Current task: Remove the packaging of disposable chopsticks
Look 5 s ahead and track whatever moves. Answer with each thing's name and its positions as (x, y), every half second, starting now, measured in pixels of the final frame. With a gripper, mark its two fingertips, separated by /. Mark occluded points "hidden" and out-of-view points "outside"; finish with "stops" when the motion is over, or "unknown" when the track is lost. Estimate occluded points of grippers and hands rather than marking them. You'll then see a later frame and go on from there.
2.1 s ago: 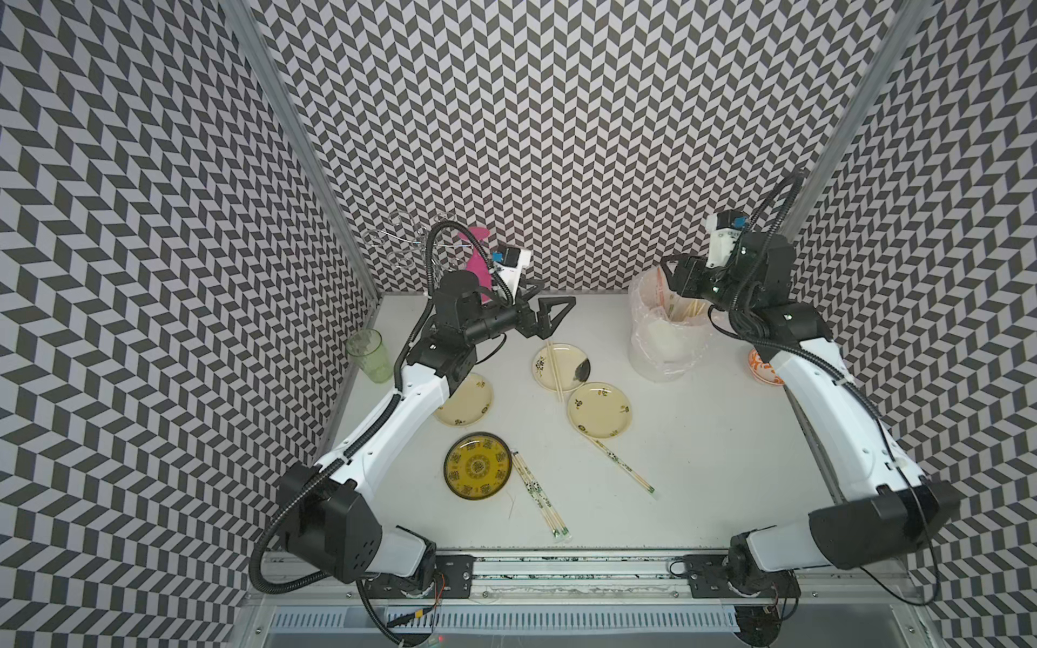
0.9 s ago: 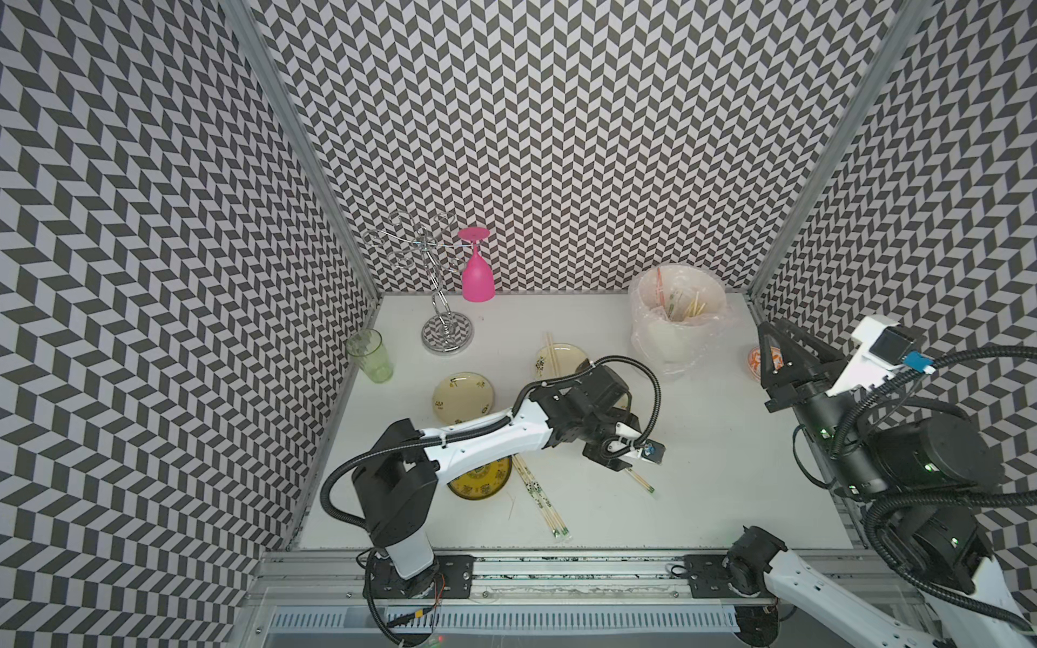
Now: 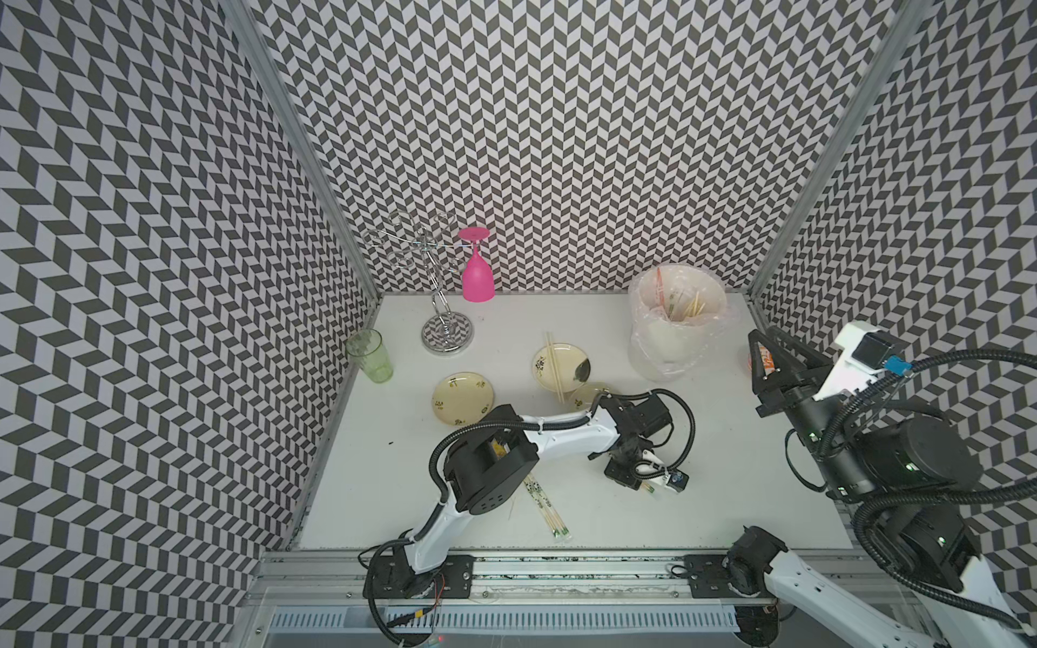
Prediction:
pair of wooden chopsticks: (617, 462) (616, 465) (612, 481) (609, 482) (607, 482) (604, 481) (604, 480) (598, 472) (590, 463) stops
clear chopstick wrapper with green print: (617, 462) (616, 465) (612, 481) (609, 482) (607, 482) (604, 481) (604, 480) (598, 472) (590, 463) stops
robot's left gripper: (645, 474)/(637, 490) (641, 479)/(638, 487) (635, 493)/(634, 496) (639, 484)/(638, 487) (625, 482)/(620, 498) (604, 479)/(601, 490) (603, 483)/(602, 485) (598, 469)/(597, 472) (599, 453)/(597, 466) (573, 457)/(572, 472) (565, 464)/(565, 468)
robot's right gripper: (748, 331)/(762, 328) (744, 333)/(758, 330) (745, 332)/(758, 330) (743, 334)/(756, 331) (739, 333)/(753, 330) (738, 333)/(751, 330) (735, 334)/(748, 332) (731, 335)/(745, 333) (727, 334)/(740, 332) stops

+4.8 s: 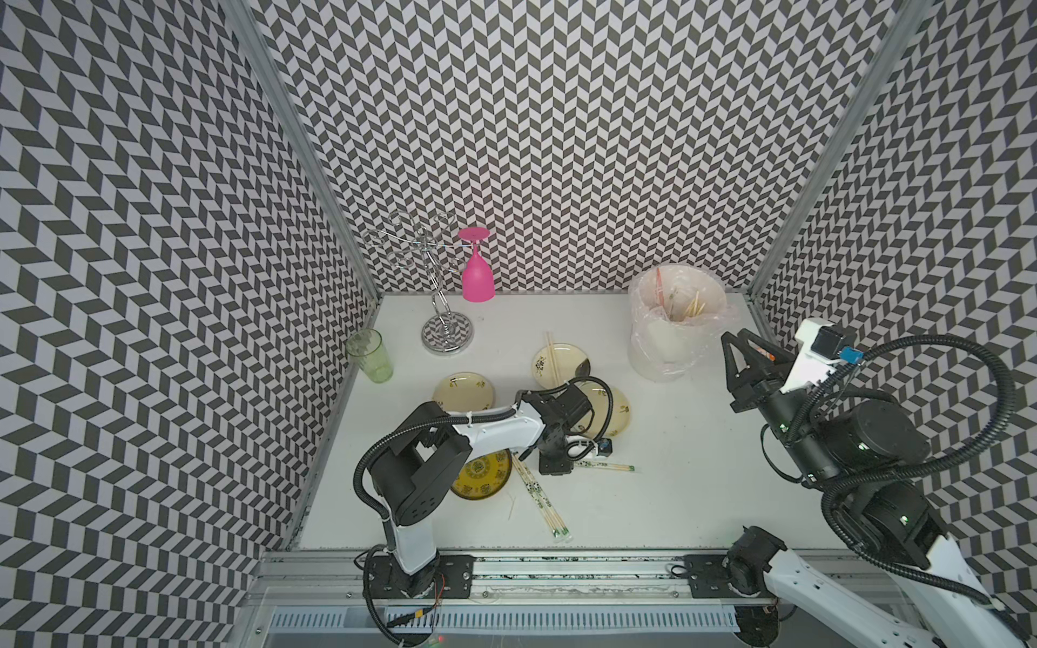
robot's left gripper: (565, 460)/(565, 471) (565, 464)/(565, 467) (562, 466)/(562, 469) (568, 460)/(568, 460) (539, 448)/(541, 464) (537, 456)/(539, 470) (544, 457)/(545, 466) (545, 461)/(545, 461) (548, 448)/(548, 449) (545, 449)/(547, 470) (554, 458)/(555, 467)
robot's right gripper: (721, 334)/(734, 332) (721, 334)/(734, 332) (717, 336)/(731, 334) (713, 336)/(726, 334) (711, 337)/(724, 335) (711, 337)/(724, 335) (711, 338)/(724, 336) (713, 338)/(726, 336) (709, 340)/(723, 338) stops

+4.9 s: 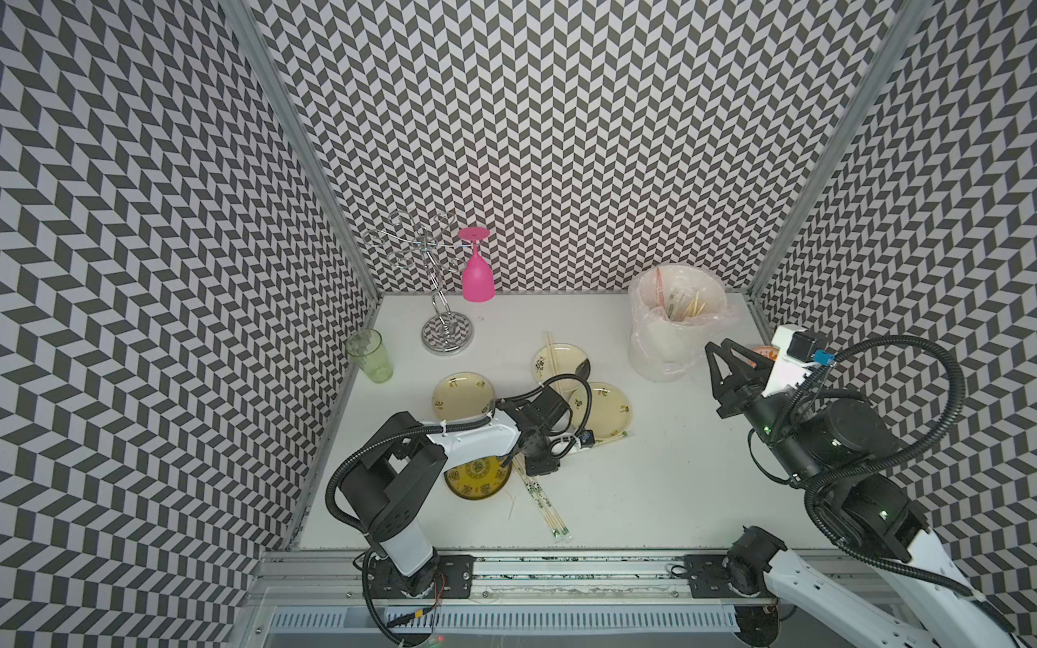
pair of wooden chopsticks: (585, 447) (595, 458) (593, 455) (602, 425) (617, 377) (619, 366) (622, 363) (616, 360) (617, 361) (616, 368) (614, 379)
clear chopstick wrapper with green print: (585, 447) (595, 458) (593, 455) (602, 425) (617, 377) (619, 366) (622, 363) (616, 360) (617, 361) (616, 368) (614, 379)
robot's left gripper: (553, 456)/(554, 468) (556, 463)/(556, 466) (557, 463)/(557, 464) (563, 449)/(564, 450) (576, 394)/(577, 395) (589, 406)/(590, 407) (596, 409)/(596, 411) (595, 410)/(595, 411) (596, 410)/(596, 412) (589, 370)/(594, 430) (595, 314)/(606, 370)
robot's right gripper: (705, 344)/(718, 342) (705, 345)/(718, 343) (680, 366)/(690, 365) (652, 401)/(659, 401) (680, 349)/(692, 333) (632, 370)/(635, 338) (612, 393)/(610, 359) (594, 400)/(592, 375) (587, 398)/(585, 387) (595, 364)/(595, 363) (596, 401)/(596, 400)

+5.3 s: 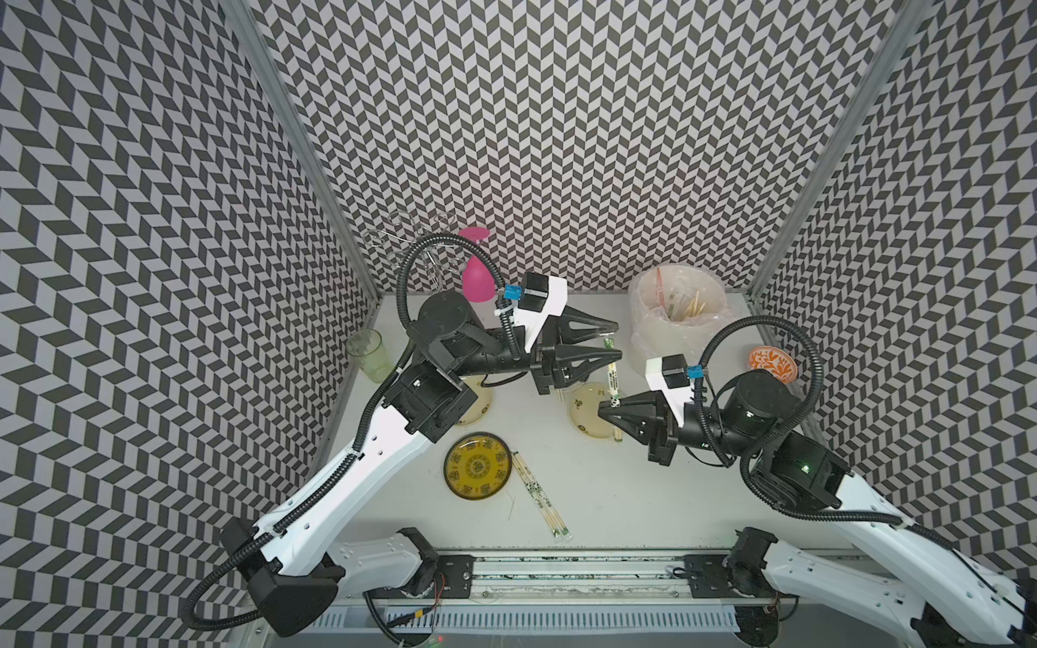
pair of wooden chopsticks: (612, 386) (611, 389) (610, 391) (609, 392) (605, 396) (616, 371) (636, 324) (658, 316) (645, 344) (631, 360) (622, 364)
clear chopstick wrapper with green print: (612, 386) (611, 389) (610, 391) (609, 392) (605, 396) (612, 378) (625, 349) (637, 342) (626, 370) (615, 386) (608, 391)
robot's left gripper: (617, 327)/(620, 352) (614, 339)/(614, 347) (612, 339)/(612, 340) (605, 327)/(606, 328) (607, 327)/(607, 328) (603, 329)/(604, 330) (628, 395)/(628, 396) (569, 334)/(600, 380) (570, 309)/(578, 360) (622, 336)/(618, 371) (630, 344)/(627, 360)
robot's right gripper: (599, 412)/(599, 411) (598, 414)/(598, 413) (596, 415)/(597, 414) (596, 417)/(596, 417) (594, 422)/(594, 421) (588, 409)/(589, 409) (617, 336)/(618, 335) (632, 335)/(633, 335) (622, 367)/(622, 366) (611, 381)/(611, 380) (604, 384)/(604, 383)

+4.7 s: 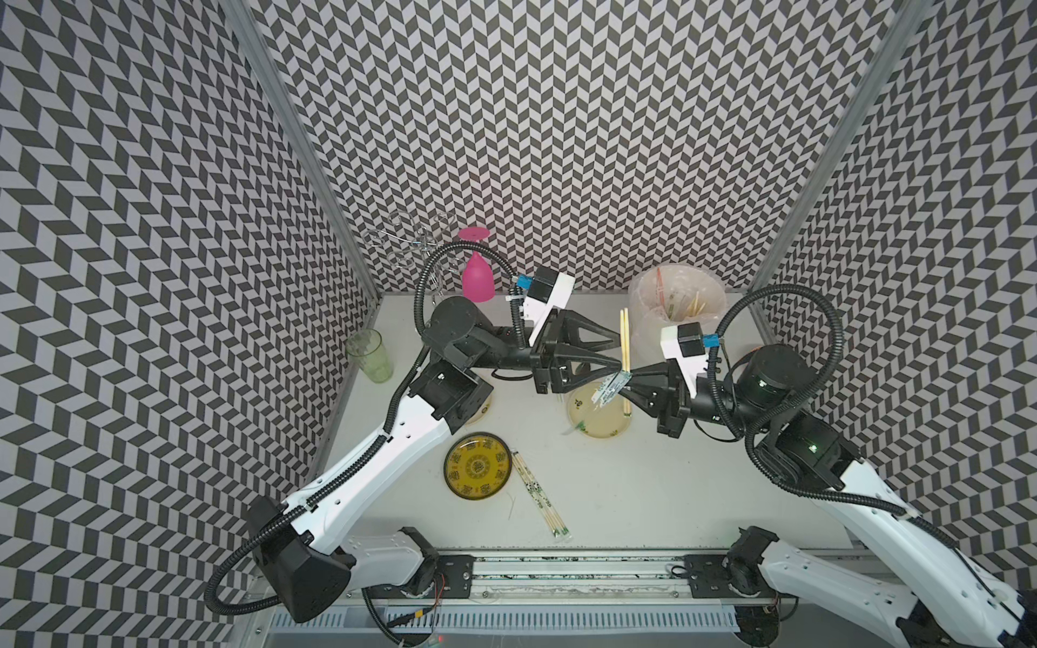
pair of wooden chopsticks: (625, 363) (619, 364) (601, 316) (567, 316) (559, 314) (533, 309) (507, 304) (501, 309) (500, 317) (499, 324) (496, 325)
clear chopstick wrapper with green print: (611, 389) (606, 392) (591, 355) (572, 356) (565, 353) (605, 329) (644, 305) (658, 300) (667, 301) (676, 301) (678, 301)
robot's left gripper: (624, 341)/(621, 365) (631, 351)/(631, 353) (608, 302)/(609, 303) (570, 299)/(571, 301) (560, 297)/(562, 299) (553, 295)/(554, 297) (503, 289)/(505, 291) (493, 296)/(495, 298) (505, 311)/(507, 313) (500, 314)/(502, 316) (495, 311)/(497, 313)
robot's right gripper: (608, 382)/(608, 381) (603, 385)/(603, 384) (618, 370)/(633, 336) (582, 355)/(586, 340) (562, 347)/(565, 340) (558, 343)/(558, 343) (637, 310)/(637, 310) (698, 272)/(698, 272) (688, 286)/(688, 286) (681, 291)/(686, 294) (687, 273)/(701, 280)

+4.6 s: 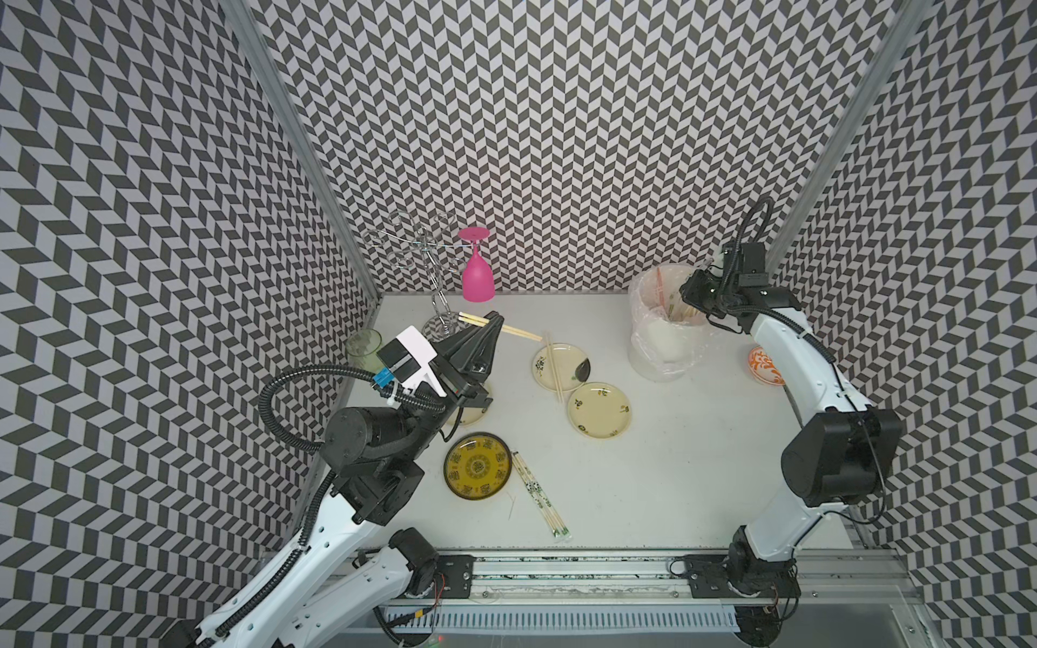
pair of wooden chopsticks: (499, 326) (495, 324) (491, 323) (486, 322) (481, 321) (480, 321) (481, 321) (481, 321) (483, 319) (506, 326) (535, 334)
robot's left gripper: (499, 314)/(501, 316) (494, 311)/(496, 312) (492, 311)/(494, 312) (483, 309)/(485, 310) (477, 307)/(479, 309) (477, 307)/(479, 308) (478, 308)/(480, 309) (478, 308)/(479, 309) (478, 307)/(480, 309) (498, 306)/(500, 307) (537, 318)/(538, 319)
robot's right gripper: (682, 288)/(688, 291) (687, 274)/(700, 281) (678, 299)/(690, 305) (685, 275)/(702, 283) (685, 274)/(698, 280) (692, 279)/(692, 279) (682, 299)/(682, 299) (678, 287)/(688, 289) (684, 268)/(699, 271) (648, 258)/(661, 255) (566, 355)/(570, 337)

